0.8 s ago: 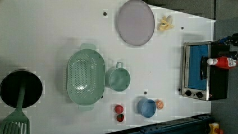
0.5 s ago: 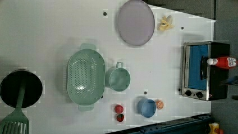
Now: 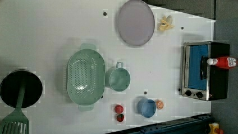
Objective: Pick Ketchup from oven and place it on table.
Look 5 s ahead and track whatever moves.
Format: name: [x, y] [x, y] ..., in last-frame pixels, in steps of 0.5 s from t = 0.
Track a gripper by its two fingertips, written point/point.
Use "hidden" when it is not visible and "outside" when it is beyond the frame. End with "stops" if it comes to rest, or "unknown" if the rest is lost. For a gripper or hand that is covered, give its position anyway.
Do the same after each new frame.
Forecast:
red ketchup bottle: [224, 63] [224, 63] [224, 63] [224, 63] [223, 64] [225, 63] [232, 65] hidden [218, 46] [188, 60] [167, 70]
black robot gripper: outside outside outside [231, 70]/[235, 55] [228, 71]/[229, 55] [229, 70]/[229, 56] [235, 72]/[234, 58] outside [229, 49]/[212, 35] [196, 62]/[181, 52] [173, 71]/[161, 63]

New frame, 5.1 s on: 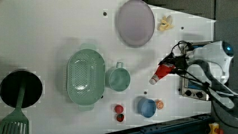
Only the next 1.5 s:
red ketchup bottle: [164, 71] [161, 72] [158, 73] [157, 74]
black robot gripper: [170, 72]/[158, 64] [188, 57]/[178, 53] [206, 43]/[198, 41] [216, 34]/[209, 34]

